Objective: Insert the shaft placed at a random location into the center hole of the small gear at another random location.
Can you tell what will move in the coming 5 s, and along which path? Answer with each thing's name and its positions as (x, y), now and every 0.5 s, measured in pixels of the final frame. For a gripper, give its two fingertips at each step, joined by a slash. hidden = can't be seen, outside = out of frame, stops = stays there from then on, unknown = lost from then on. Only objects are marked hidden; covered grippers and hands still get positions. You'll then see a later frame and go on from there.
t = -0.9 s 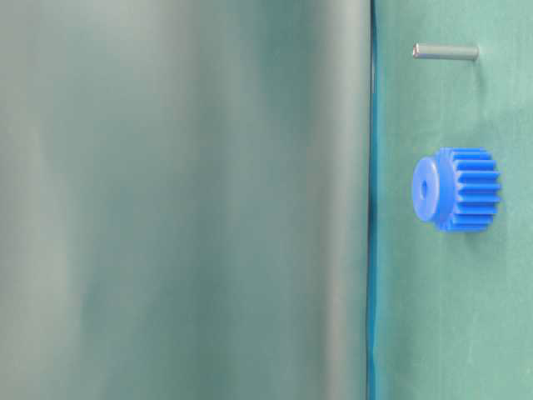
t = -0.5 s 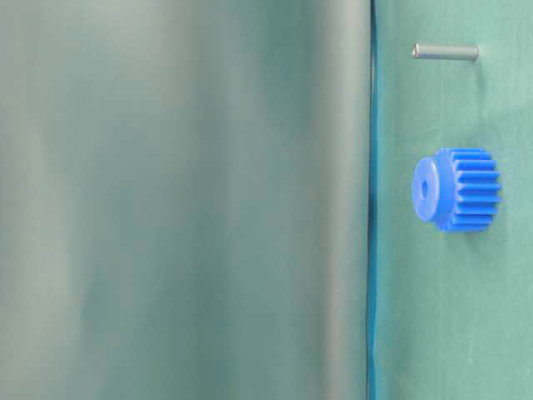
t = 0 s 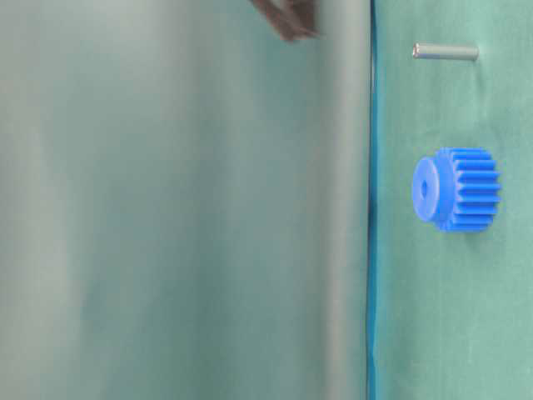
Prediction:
silver metal shaft: (446, 52) (446, 52) (446, 52) (431, 52) (374, 53) (347, 108) (350, 193) (368, 194) (400, 190) (415, 190) (437, 189)
black and white robot gripper: (311, 36)/(291, 39) (425, 61)/(398, 57) (423, 61)/(410, 59) (404, 61)/(397, 59) (346, 63)/(340, 62) (320, 120)/(315, 118) (323, 206)/(319, 202) (340, 207)/(335, 202) (373, 206)/(368, 202) (388, 204)/(383, 200) (410, 202)/(405, 198)

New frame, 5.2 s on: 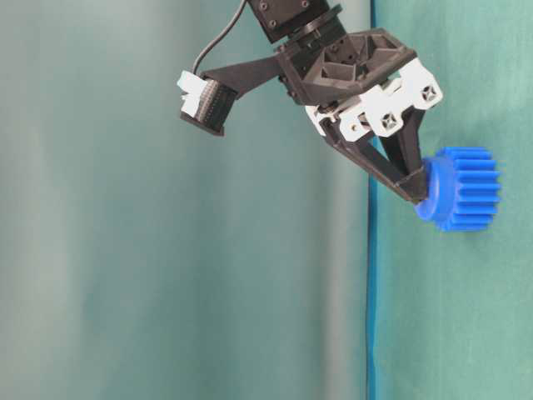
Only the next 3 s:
black and white robot gripper: (418, 202)/(413, 198) (421, 202)/(408, 196) (403, 204)/(379, 193) (349, 192)/(328, 182) (296, 160)/(279, 153) (276, 59)/(260, 63) (265, 9)/(253, 16)

